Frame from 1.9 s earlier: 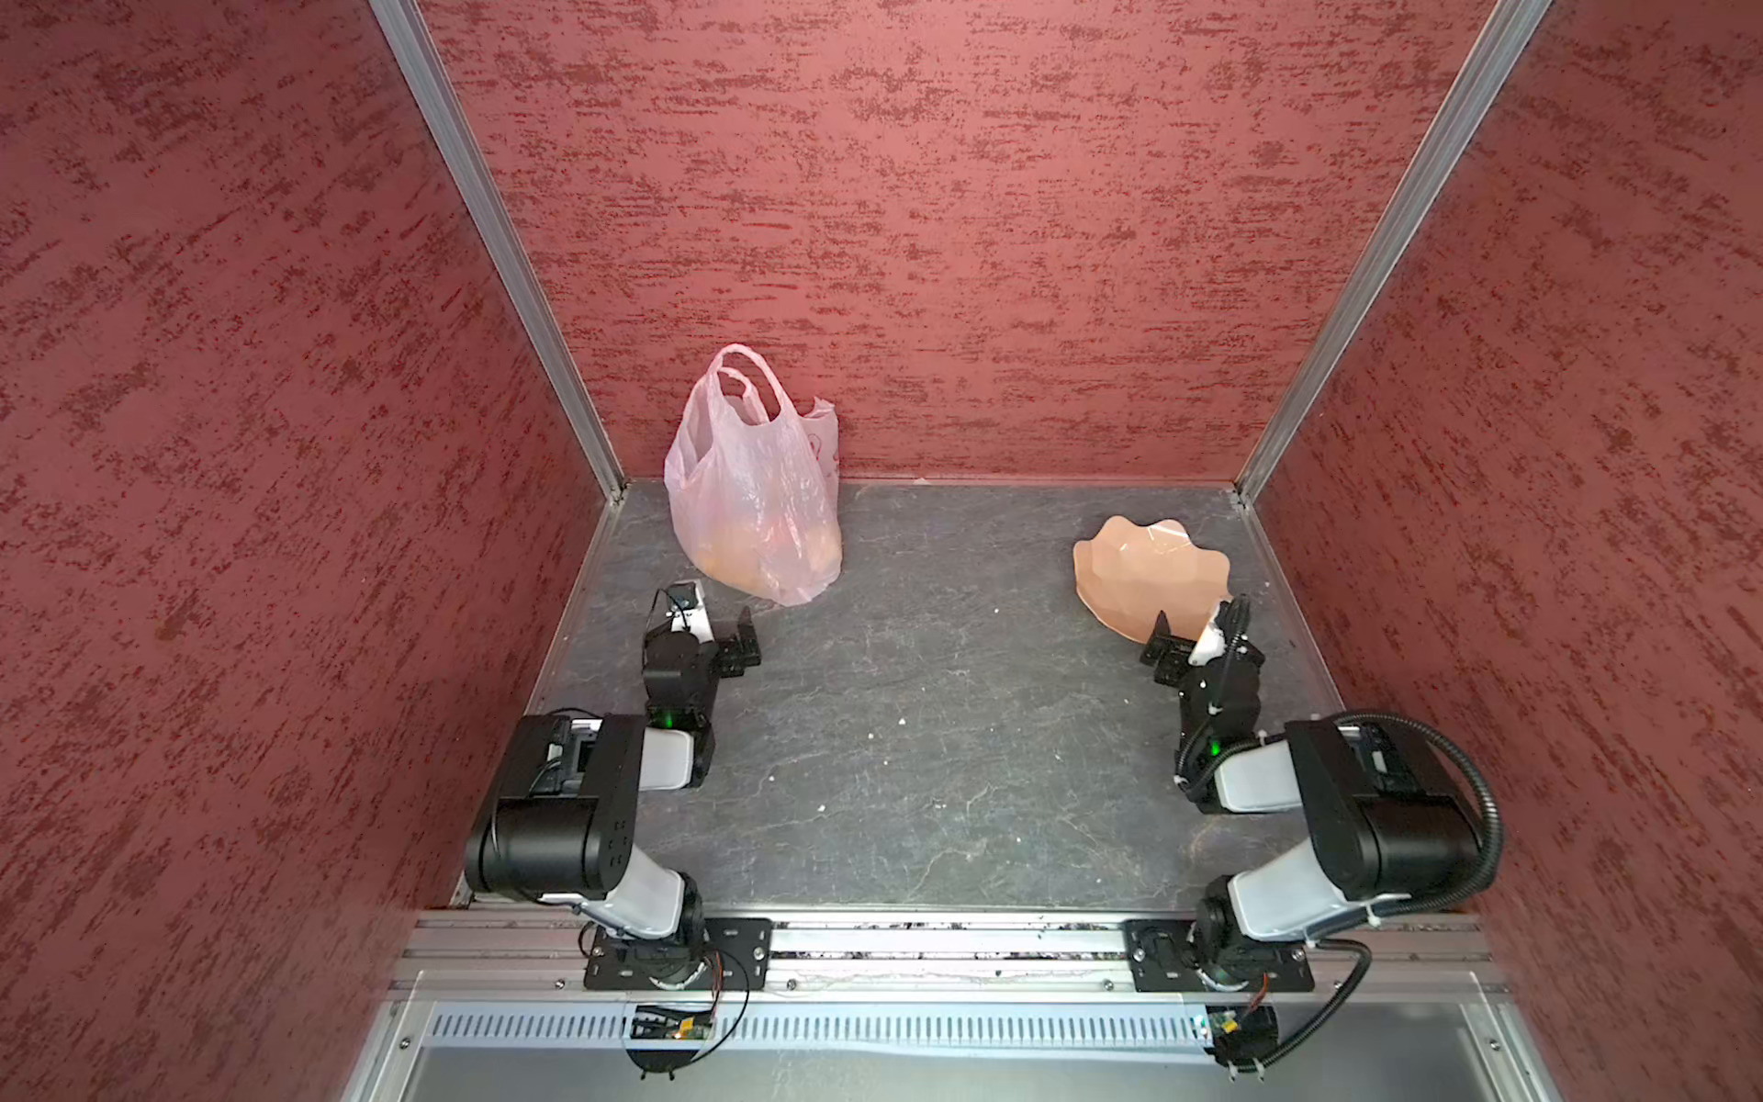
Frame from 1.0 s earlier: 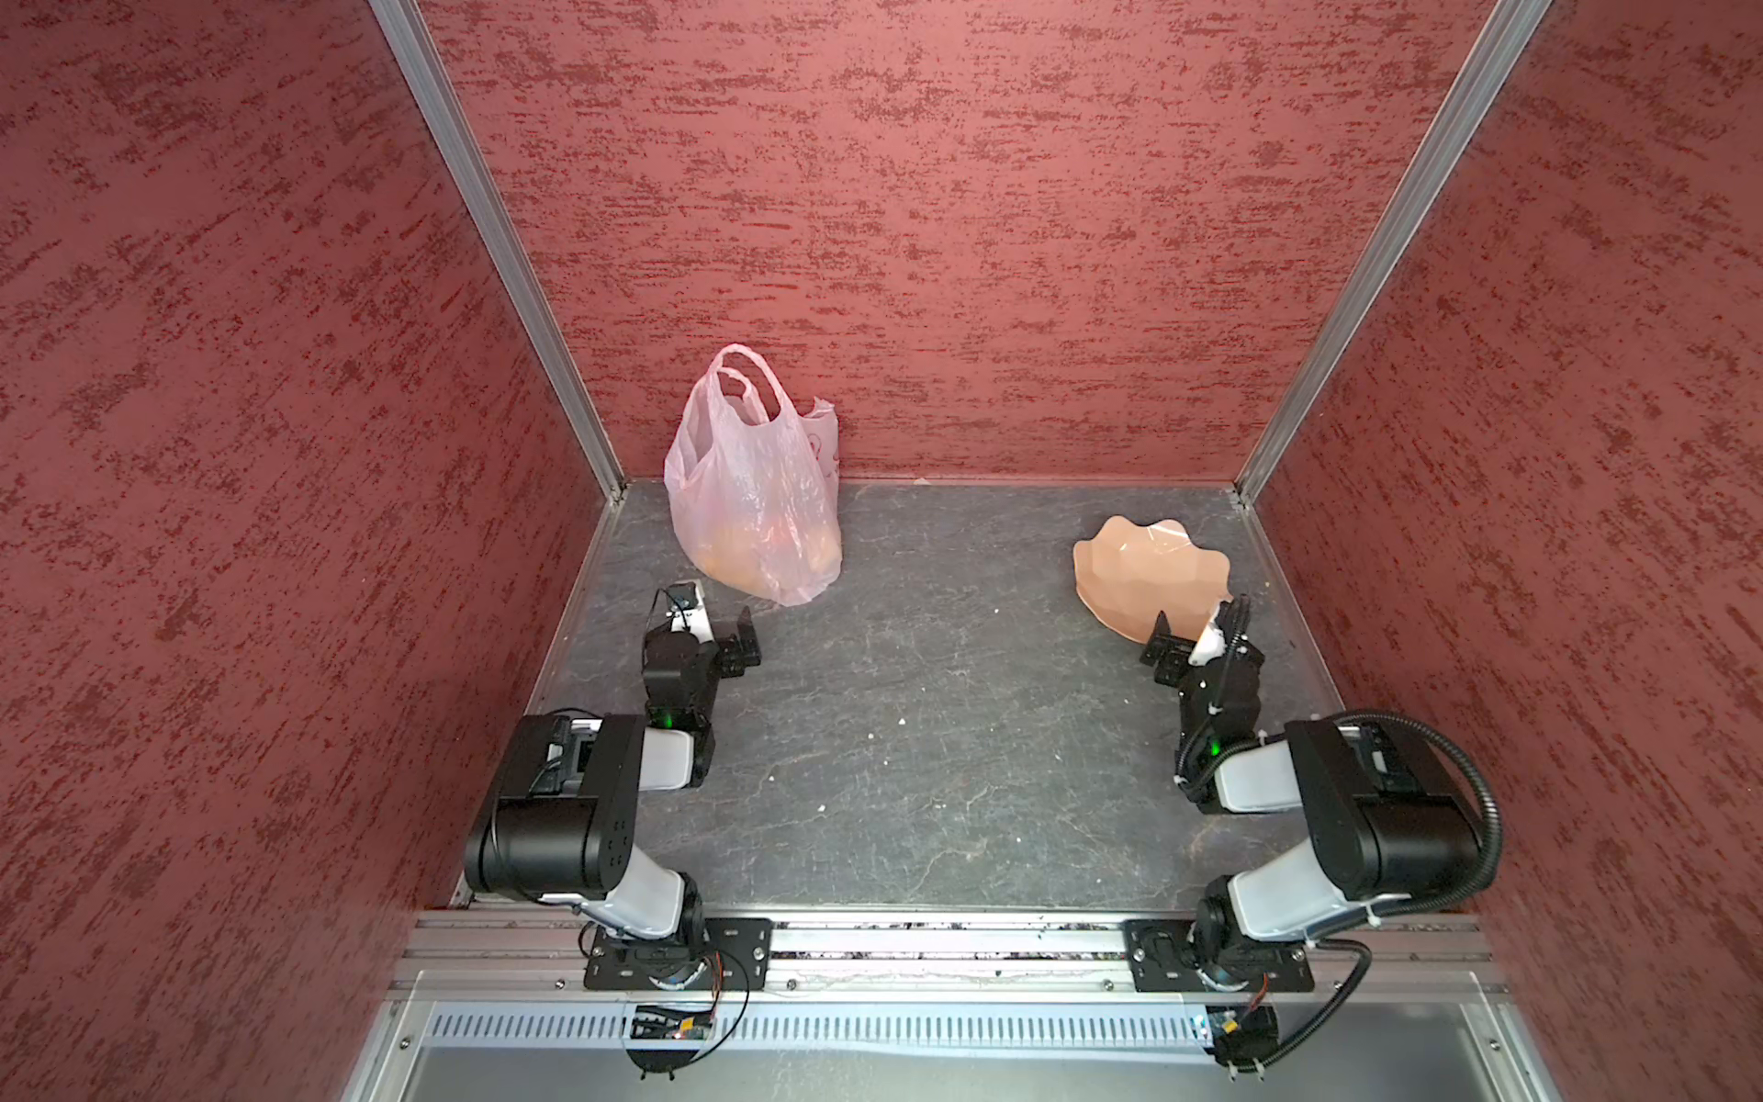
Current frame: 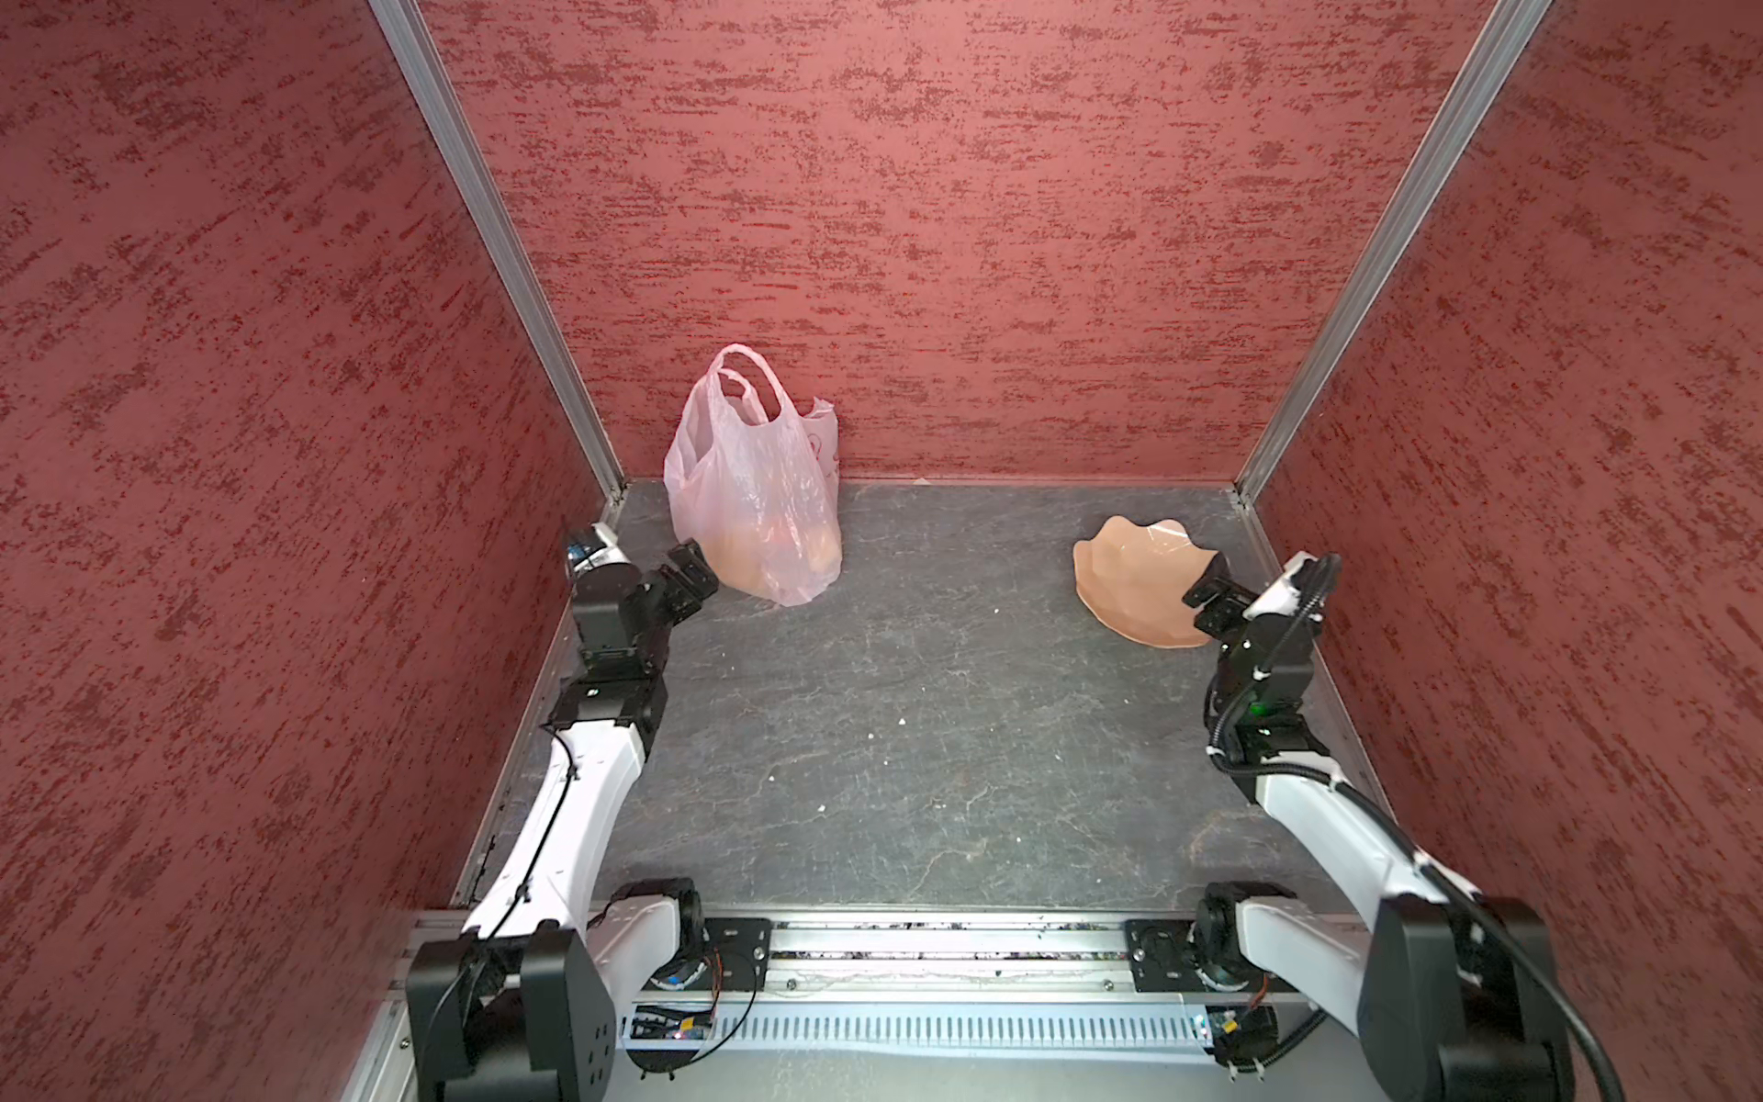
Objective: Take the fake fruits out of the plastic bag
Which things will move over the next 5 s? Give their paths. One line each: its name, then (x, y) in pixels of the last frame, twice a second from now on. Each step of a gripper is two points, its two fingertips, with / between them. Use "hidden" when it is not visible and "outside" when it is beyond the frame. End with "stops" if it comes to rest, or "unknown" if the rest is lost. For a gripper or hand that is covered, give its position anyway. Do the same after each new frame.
peach scalloped bowl: (1149, 581) (1149, 581) (1149, 581) (1149, 581) (1146, 581) (1134, 579) (1123, 602) (1062, 663) (1031, 698) stops
robot's left gripper: (637, 580)/(694, 543) (688, 534)/(755, 509) (705, 572)/(777, 556) (707, 572)/(779, 557) (709, 574)/(781, 559) (709, 574)/(781, 559) (712, 575)/(783, 560) (727, 579)/(796, 565) (730, 582)/(799, 568) (698, 561)/(770, 541) (687, 493)/(759, 476)
robot's right gripper: (1219, 556)/(1286, 591) (1172, 620)/(1230, 659) (1180, 632)/(1217, 663) (1176, 635)/(1205, 664) (1178, 636)/(1193, 651) (1184, 627)/(1187, 631) (1180, 635)/(1180, 636) (1132, 696)/(1132, 696) (1097, 734)/(1098, 735) (1096, 737)/(1113, 749) (1121, 687)/(1167, 715)

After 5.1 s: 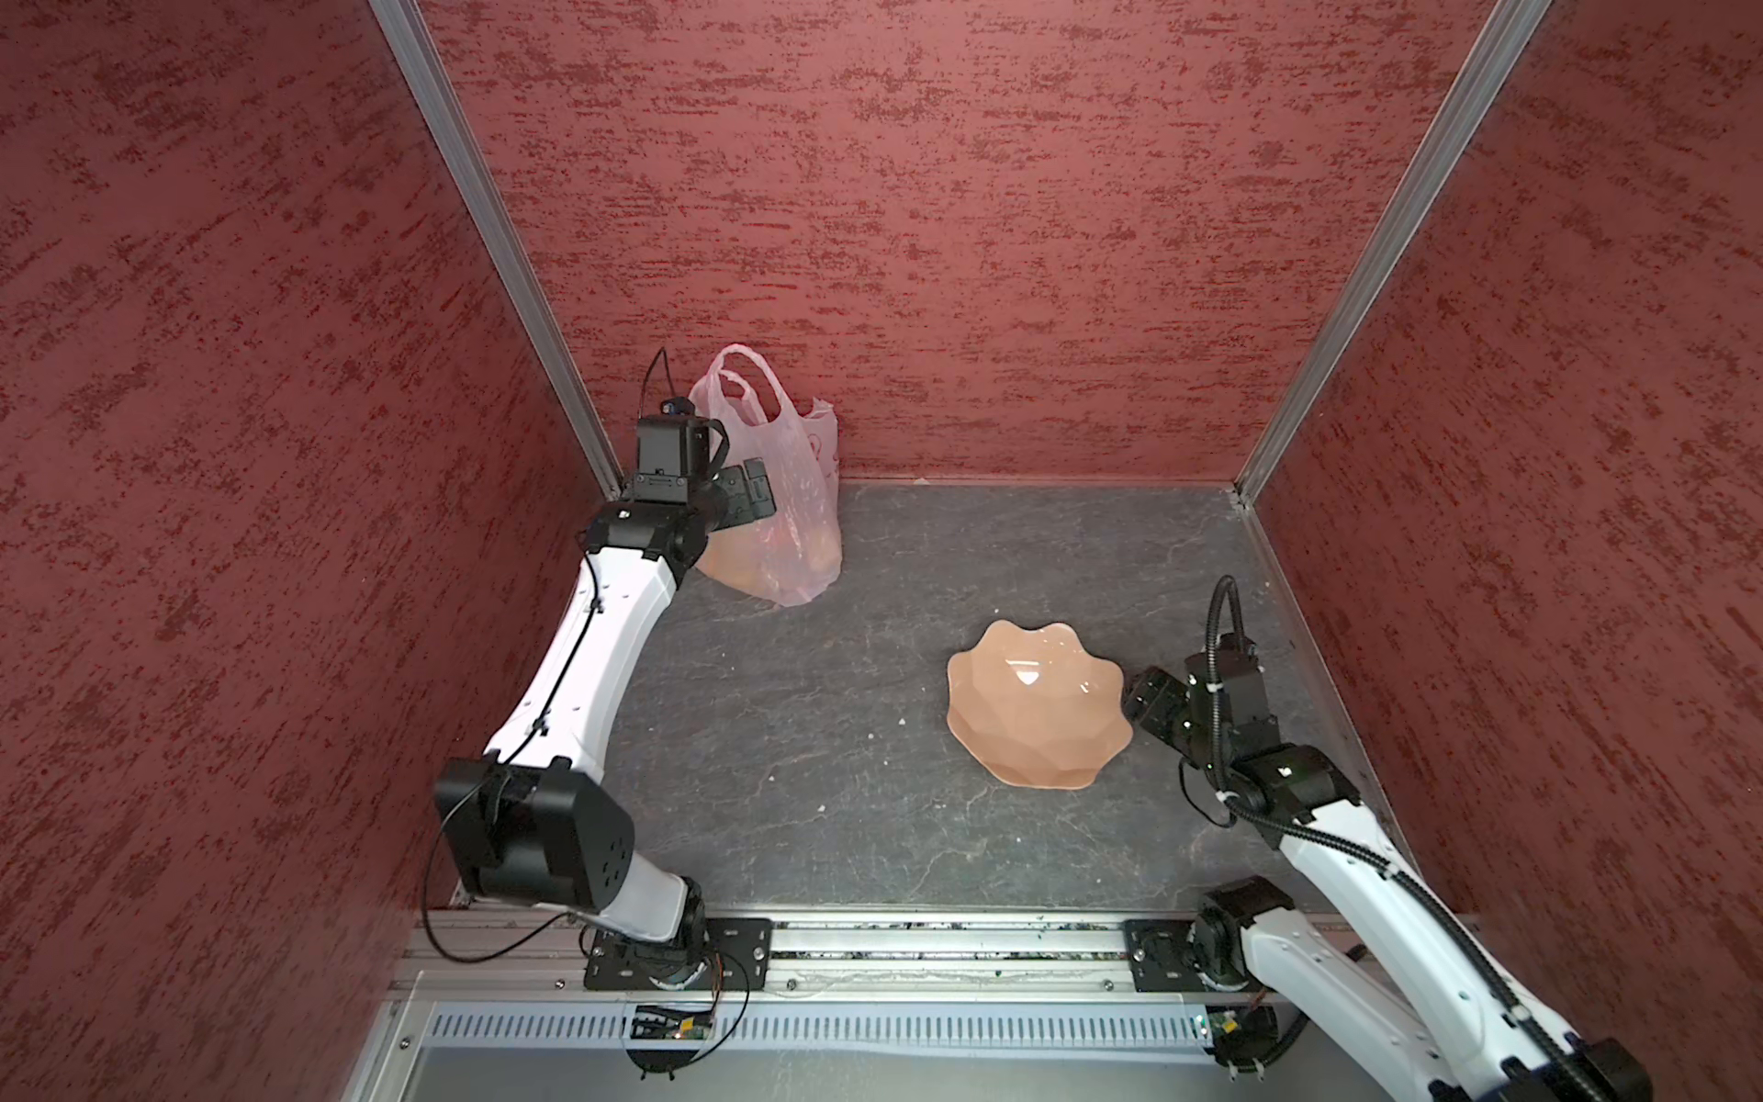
pink plastic bag: (752, 493) (752, 493) (760, 496) (766, 512) (790, 531) (807, 543) (815, 557) (813, 557) (813, 557) (810, 568) (814, 614)
yellow fake lemon: hidden hidden hidden hidden hidden hidden (780, 545) (780, 545) hidden (780, 548) (808, 608)
robot's left gripper: (687, 494)/(757, 478) (697, 484)/(760, 476) (739, 480)/(747, 478) (745, 513)/(746, 513) (865, 585)/(866, 585) (872, 567)/(902, 558) (709, 564)/(764, 542) (666, 513)/(728, 487) (696, 489)/(736, 474) (716, 497)/(724, 494) (728, 640)/(735, 636)
robot's right gripper: (1127, 681)/(1174, 709) (1145, 643)/(1198, 668) (1133, 638)/(1185, 660) (1117, 624)/(1165, 641) (1105, 608)/(1151, 621) (1093, 612)/(1134, 626) (980, 569)/(1026, 571) (885, 528)/(940, 522) (858, 502)/(903, 500) (872, 517)/(885, 516) (881, 624)/(895, 620)

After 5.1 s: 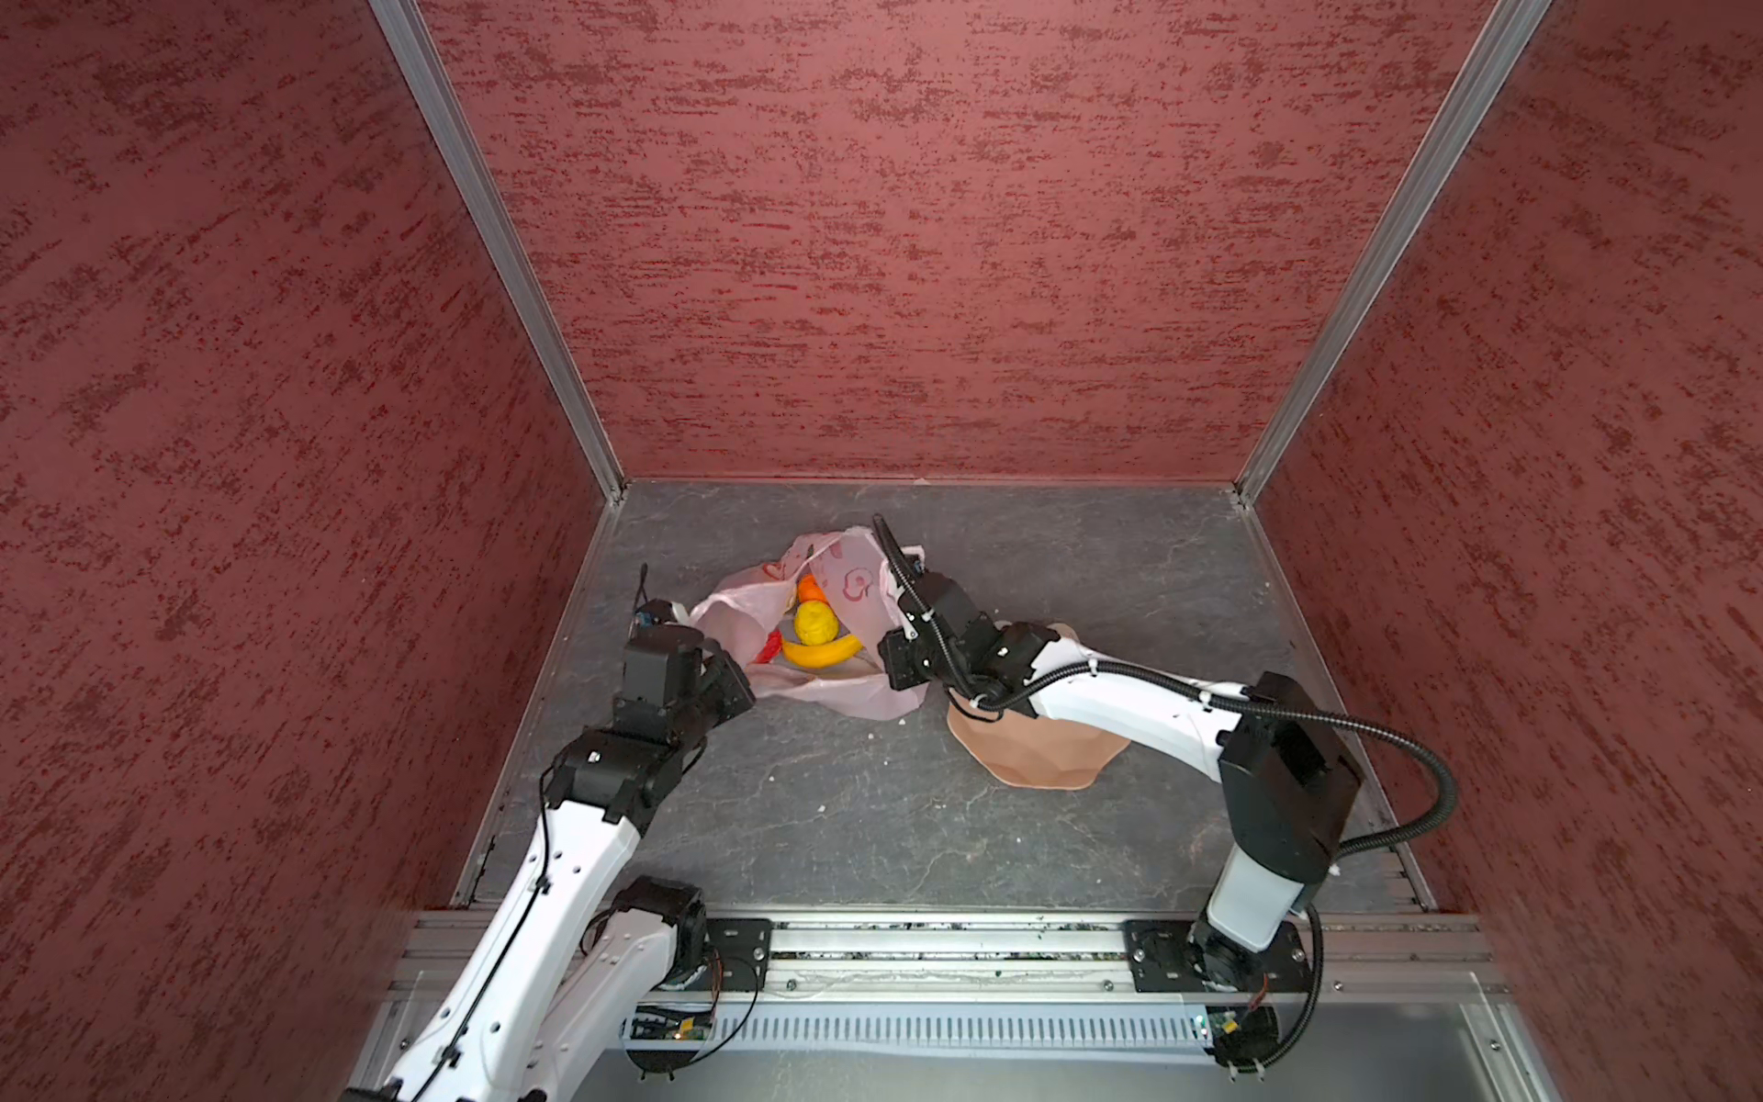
pink plastic bag: (815, 625) (802, 681) (799, 696) (799, 697) (801, 690) (803, 681) (805, 675) (808, 676) (811, 679) (815, 692) (817, 696)
yellow fake lemon: (815, 623) (808, 657) (807, 671) (807, 672) (807, 672) (807, 672) (807, 672) hidden (807, 672) stops
yellow fake banana: (821, 653) (816, 685) (815, 700) (815, 703) (815, 703) (815, 703) (815, 703) (815, 703) (815, 703) (815, 703) hidden
small fake orange: (810, 595) (803, 639) (804, 645) (804, 645) (804, 645) (804, 645) (804, 645) hidden (804, 645) hidden hidden
red fake fruit: (768, 645) (764, 684) (761, 698) (760, 700) (760, 700) (760, 700) (760, 700) (760, 700) (760, 700) hidden hidden
robot's left gripper: (730, 671)/(737, 667) (717, 758)/(722, 754) (709, 779)/(714, 775) (707, 769)/(714, 764) (724, 764)/(729, 761) (731, 762)/(735, 759) (719, 768)/(723, 764) (709, 765)/(713, 761) (715, 758)/(719, 754) (724, 763)/(729, 758) (719, 777)/(724, 773)
robot's right gripper: (879, 649)/(893, 644) (877, 717)/(890, 711) (887, 755)/(899, 749) (881, 745)/(913, 729) (896, 714)/(941, 690) (929, 678)/(973, 652) (757, 635)/(793, 608) (790, 701)/(818, 680) (820, 712)/(846, 694) (848, 757)/(873, 741) (819, 725)/(850, 706)

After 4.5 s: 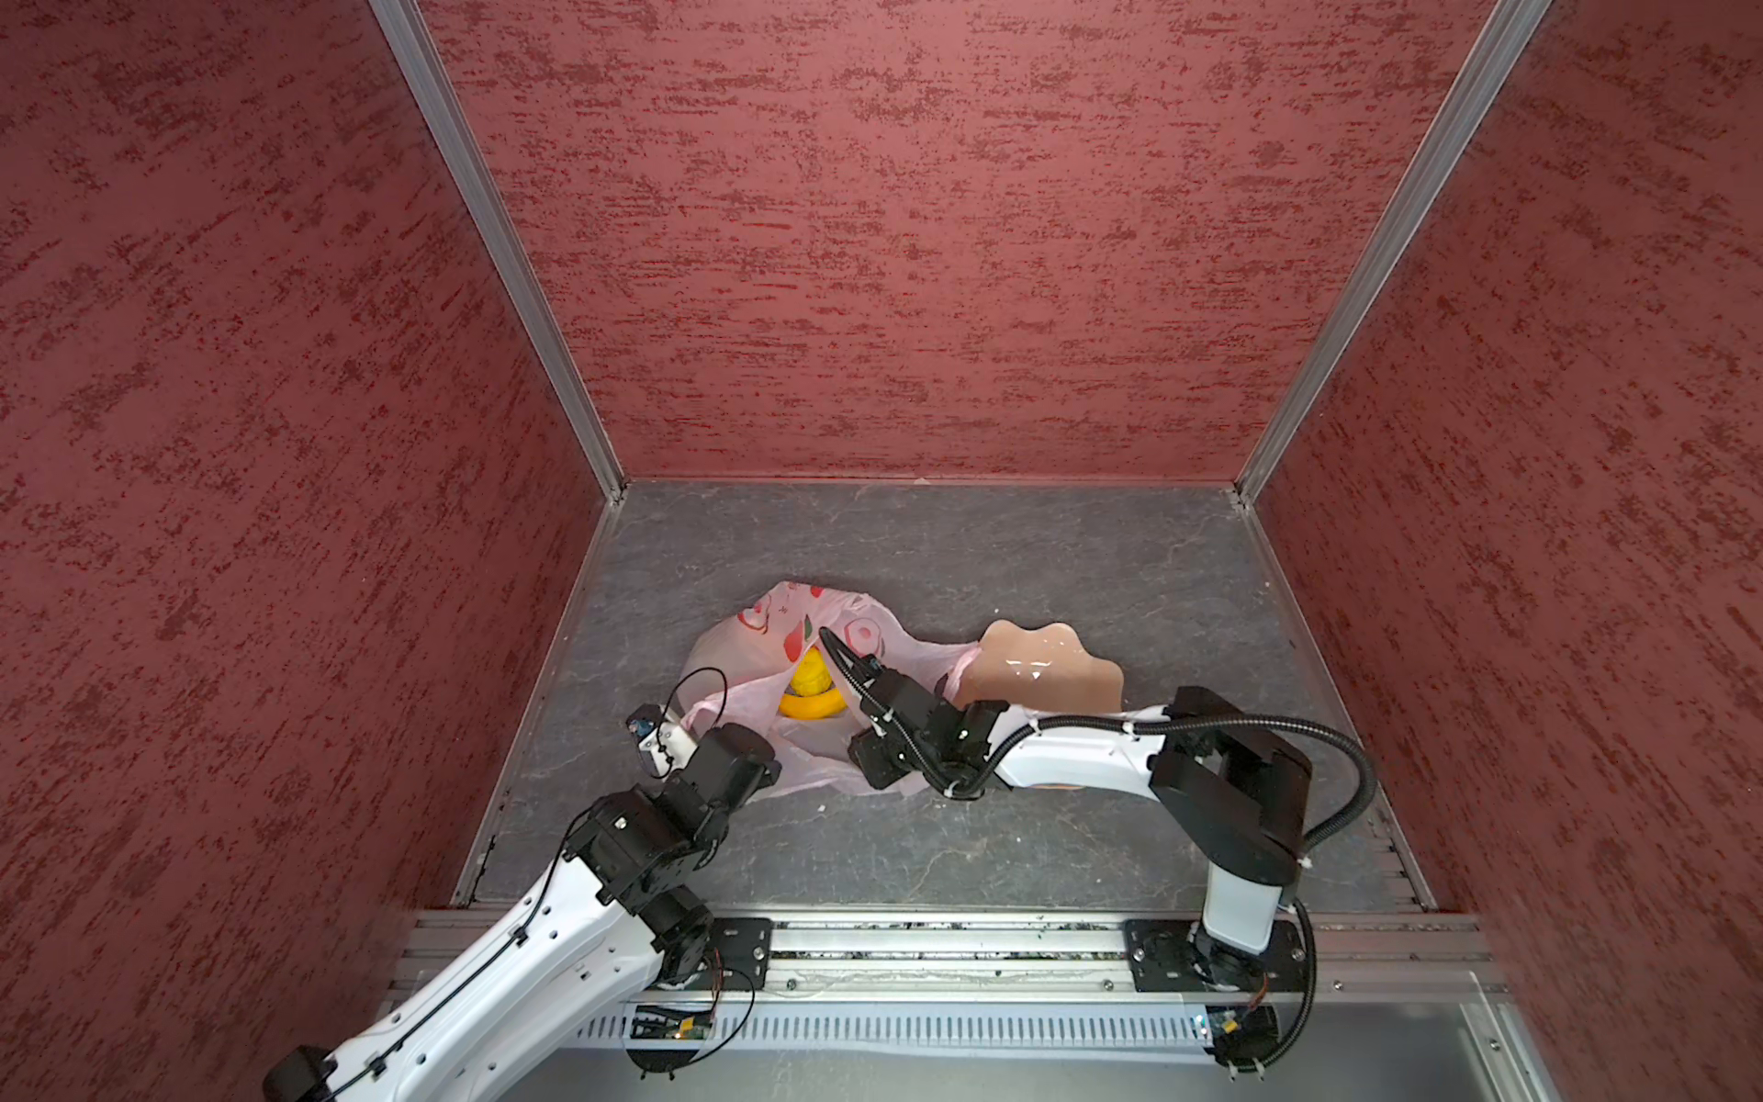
robot's right gripper: (848, 757)/(873, 741) (819, 726)/(850, 706) (787, 706)/(816, 685) (780, 673)/(819, 648) (782, 667)/(823, 643) (773, 666)/(813, 642) (763, 661)/(803, 637) (771, 663)/(811, 640) (772, 663)/(814, 639) (780, 665)/(822, 639) (787, 674)/(829, 647)

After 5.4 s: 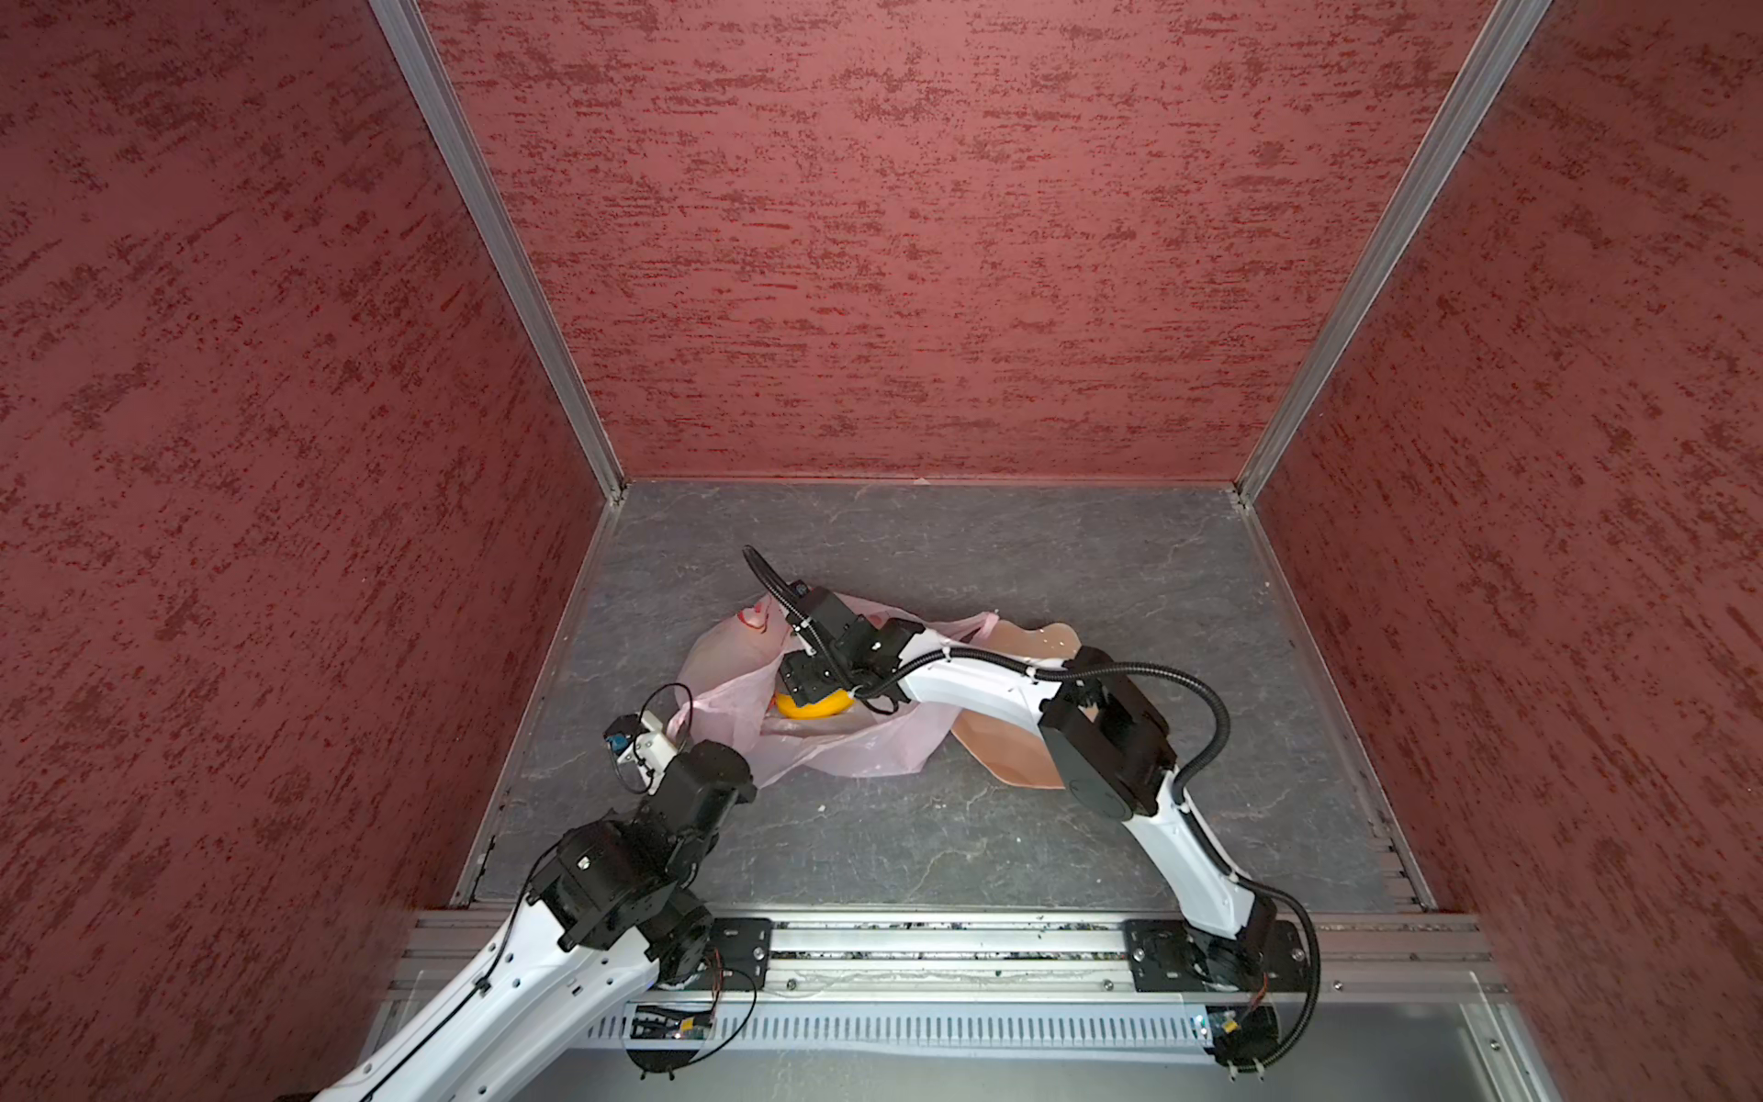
yellow fake lemon: hidden hidden hidden (832, 636) (891, 598) (1009, 583) hidden hidden hidden hidden (1041, 700)
robot's right gripper: (786, 674)/(828, 647) (791, 679)/(828, 655) (807, 681)/(837, 660) (814, 660)/(845, 638) (848, 620)/(882, 598) (1009, 570)/(1047, 564) (1029, 648)/(1064, 646) (1017, 673)/(1051, 674) (1019, 697)/(1052, 699) (1012, 697)/(1054, 700) (1021, 666)/(1071, 667)

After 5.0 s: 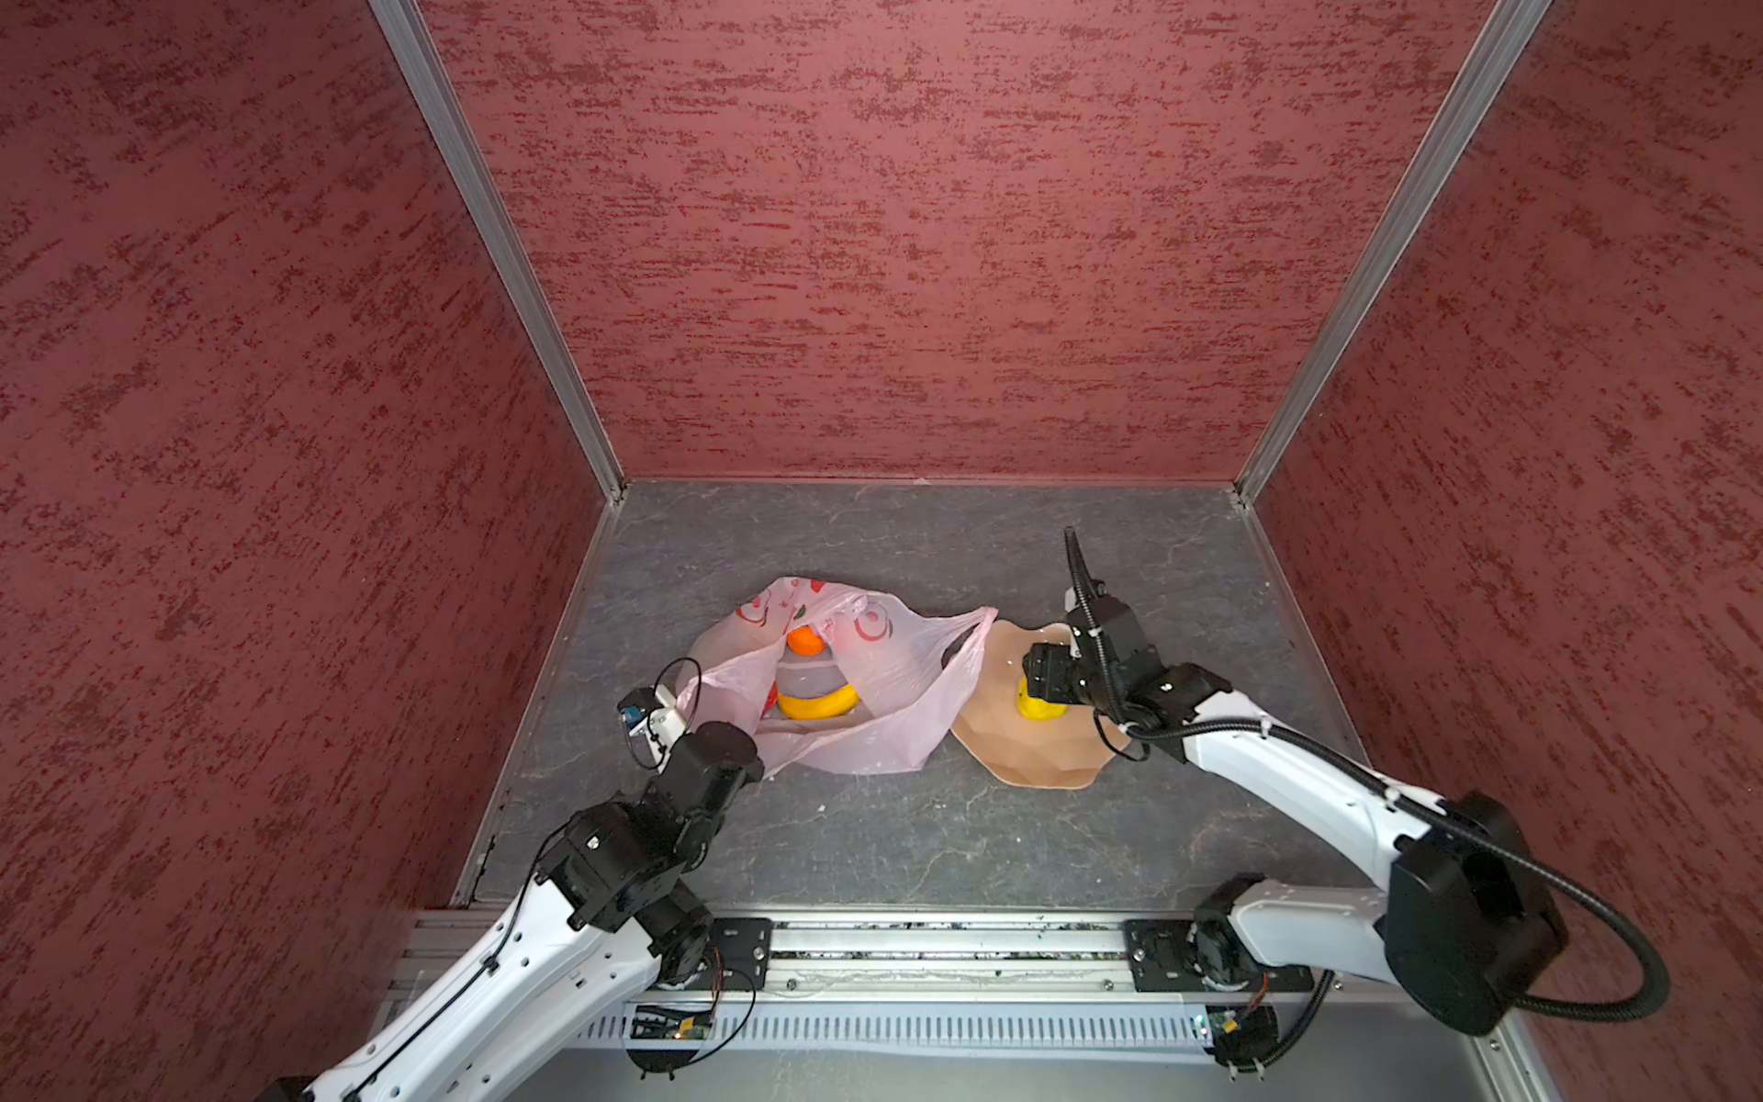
robot's left gripper: (725, 734)/(733, 728) (716, 738)/(723, 733) (695, 751)/(701, 744) stops
robot's right gripper: (1022, 662)/(1072, 663) (970, 634)/(1013, 621) (813, 673)/(847, 648) (759, 714)/(787, 693) (745, 713)/(785, 687) (727, 695)/(778, 666) (726, 694)/(777, 669) (727, 693)/(773, 671) (730, 687)/(766, 671) (745, 693)/(778, 677) (766, 697)/(798, 678)

